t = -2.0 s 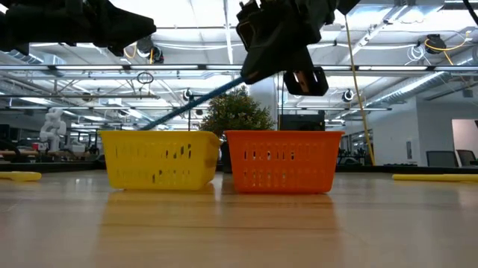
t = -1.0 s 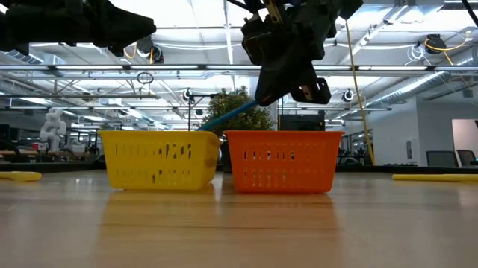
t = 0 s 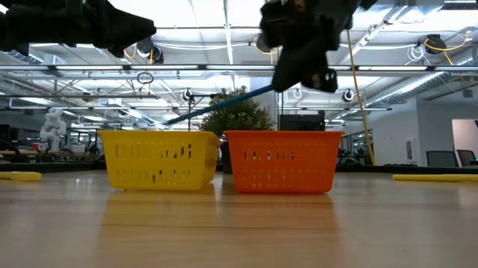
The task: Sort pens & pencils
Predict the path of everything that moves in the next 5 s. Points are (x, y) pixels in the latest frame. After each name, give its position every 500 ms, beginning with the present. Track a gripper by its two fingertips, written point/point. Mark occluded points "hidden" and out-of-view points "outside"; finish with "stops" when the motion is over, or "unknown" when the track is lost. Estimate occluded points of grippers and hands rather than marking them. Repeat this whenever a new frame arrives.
blue pen: (221, 105) (248, 67) (240, 5) (228, 0) (225, 0) (224, 0) (223, 1) (223, 4) (222, 8) (203, 12) (186, 56)
robot's left gripper: (155, 29)/(153, 24) (155, 30)/(153, 24) (181, 28)/(177, 16) (221, 15)/outside (223, 8)/outside (222, 5)/outside (222, 1)/outside (222, 4)/(222, 3) (222, 8)/(222, 7) (206, 12)/(206, 11) (184, 45)/(183, 45)
robot's right gripper: (282, 87)/(282, 88) (289, 67)/(289, 67) (269, 28)/(269, 28) (253, 33)/(253, 33) (253, 36)/(253, 36) (253, 37)/(253, 37) (252, 37)/(253, 38) (252, 34)/(253, 42) (252, 28)/(253, 45) (253, 29)/(253, 46) (255, 31)/(256, 48)

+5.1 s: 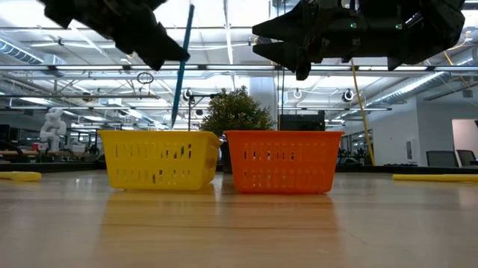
blue pen: (182, 67) (179, 114) (179, 119) (178, 153) stops
robot's left gripper: (185, 57)/(184, 56) (181, 109)/(180, 109) (182, 110)/(175, 111) (170, 88)/(159, 87) (150, 37)/(147, 31) (141, 31)/(138, 22) (141, 28)/(138, 19) stops
robot's right gripper: (255, 33)/(256, 49) (255, 38)/(257, 54) (255, 41)/(257, 56) (256, 43)/(257, 58) (256, 47)/(257, 59) (280, 9)/(283, 21) (295, 23)/(294, 34) (295, 23)/(294, 34) (368, 43)/(348, 75) outside outside

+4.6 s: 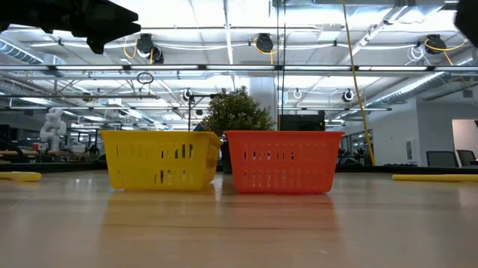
blue pencil: hidden hidden hidden hidden hidden hidden hidden (475, 75) (370, 77) (272, 81) (270, 80)
robot's left gripper: (141, 27)/(138, 17) (141, 28)/(138, 18) (141, 29)/(138, 19) (141, 29)/(138, 19) (140, 30)/(138, 21) (140, 31)/(138, 21) (140, 30)/(138, 21) (140, 30)/(138, 21) (142, 25)/(139, 15) (174, 21)/(171, 13) (196, 37)/(193, 30)
robot's right gripper: outside outside outside outside outside outside outside (449, 101)/(449, 101) (315, 48)/(315, 48) (261, 30)/(261, 30) (268, 30)/(268, 30)

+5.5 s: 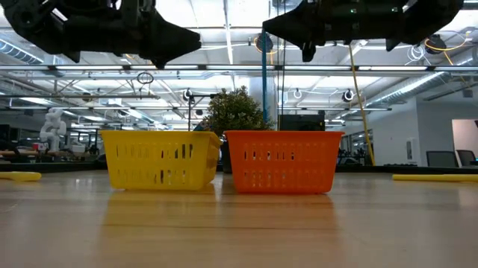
blue pencil: (264, 77) (249, 64) (249, 51) (247, 42) (247, 42) (248, 42) (246, 45) (225, 40) (181, 25) (171, 19) (175, 23)
robot's left gripper: (200, 44)/(199, 36) (243, 60)/(243, 53) (246, 58)/(246, 50) (247, 54)/(247, 45) (247, 56)/(247, 47) (247, 52)/(247, 51) (244, 55)/(244, 55) (222, 53)/(222, 52) (182, 35)/(182, 34) (173, 29)/(173, 28) (174, 30)/(174, 29)
robot's right gripper: (265, 25)/(265, 25) (258, 14)/(258, 14) (260, 1)/(260, 1) outside outside outside outside (266, 9)/(265, 26) (292, 2)/(287, 19) outside/(306, 8) outside/(306, 8)

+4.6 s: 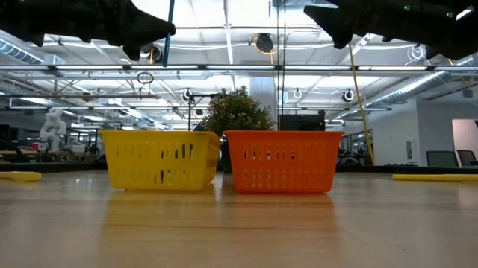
blue pencil: (170, 19) (176, 24) (190, 70) (188, 114) (185, 150) (181, 152) stops
robot's left gripper: (173, 29)/(173, 28) (179, 33)/(179, 32) (185, 88)/(183, 88) (186, 120)/(183, 120) (189, 119)/(179, 121) (178, 56)/(171, 52) (140, 36)/(137, 29) (133, 28)/(129, 20) (133, 28)/(129, 19) (135, 33)/(131, 25) (138, 36)/(134, 28)
robot's right gripper: outside/(306, 8) outside/(306, 8) outside/(305, 9) outside/(305, 10) outside/(305, 11) outside/(305, 13) outside/(304, 16) outside/(304, 15) outside/(304, 16) outside/(304, 16) (299, 44)/(301, 58)

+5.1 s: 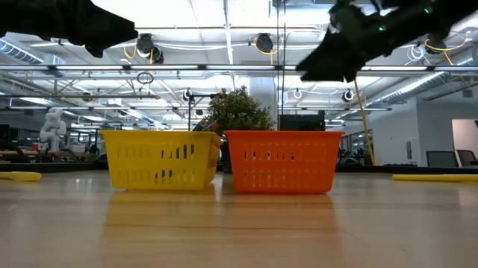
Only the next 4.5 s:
yellow pen: (441, 177) (441, 177) (441, 177) (440, 178) (438, 178) (405, 162) (298, 83) (288, 54) (288, 57) (289, 71)
robot's left gripper: (138, 34)/(135, 26) (138, 34)/(135, 26) (138, 34)/(135, 26) (138, 34)/(135, 26) (138, 34)/(135, 26) (138, 34)/(134, 26) (138, 34)/(135, 26) (154, 22)/(150, 13) (158, 22)/(154, 14) (158, 22)/(155, 14)
robot's right gripper: (298, 69)/(304, 77) (417, 134)/(425, 128) (452, 161)/(456, 154) (468, 175)/(469, 167) (459, 175)/(459, 174) (419, 161)/(420, 161) (302, 93)/(303, 94) (290, 68)/(290, 70) (291, 71)/(291, 72) (293, 95)/(293, 96)

